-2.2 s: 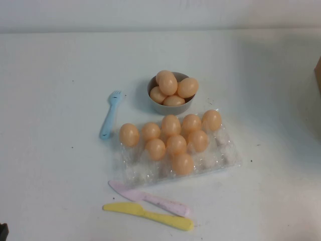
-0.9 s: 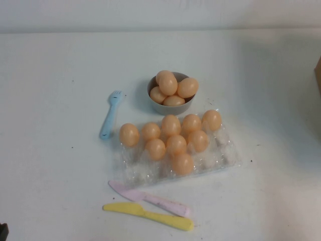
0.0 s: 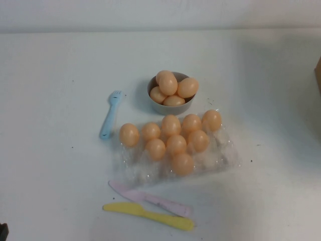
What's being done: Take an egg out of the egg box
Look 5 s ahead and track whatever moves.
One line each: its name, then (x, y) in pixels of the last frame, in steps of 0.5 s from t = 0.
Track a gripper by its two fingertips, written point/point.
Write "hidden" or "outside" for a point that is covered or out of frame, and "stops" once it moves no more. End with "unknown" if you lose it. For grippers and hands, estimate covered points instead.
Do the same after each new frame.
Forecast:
brown egg: (183, 164) (183, 164) (183, 164) (183, 164) (183, 164) (183, 164) (183, 164) (183, 164) (182, 164) (182, 165) (180, 144)
robot's right gripper: outside (286, 114)/(286, 114) (247, 119)/(248, 118) (183, 156)/(193, 145) (173, 161)/(185, 150) (174, 159)/(186, 150) (174, 160)/(193, 153) (174, 164)/(199, 156) (171, 169)/(195, 163) (172, 167)/(190, 163) (170, 154)/(188, 149)

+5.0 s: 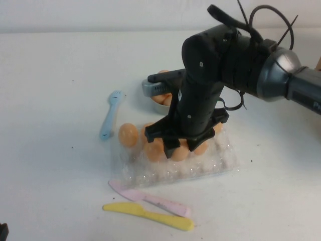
brown egg: (180, 144) (184, 91) (177, 76) (182, 71) (180, 75) (178, 75) (178, 76) (176, 76) stops
brown egg: hidden (168, 84) (168, 84) (168, 84) (162, 94) stops
robot's right gripper: (170, 154)/(188, 149) (176, 96)/(193, 90) (168, 78)/(184, 73) (177, 70)/(191, 67) (174, 73)/(188, 71) (172, 74)/(187, 71) (171, 75)/(187, 71) (169, 76)/(185, 72) (167, 77)/(183, 73) stops

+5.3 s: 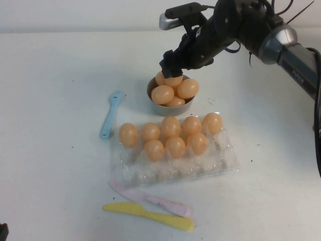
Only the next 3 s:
robot's right gripper: (165, 74)/(184, 68) (167, 19)/(170, 18) (180, 19)/(180, 19) (302, 49)/(302, 49) outside outside outside

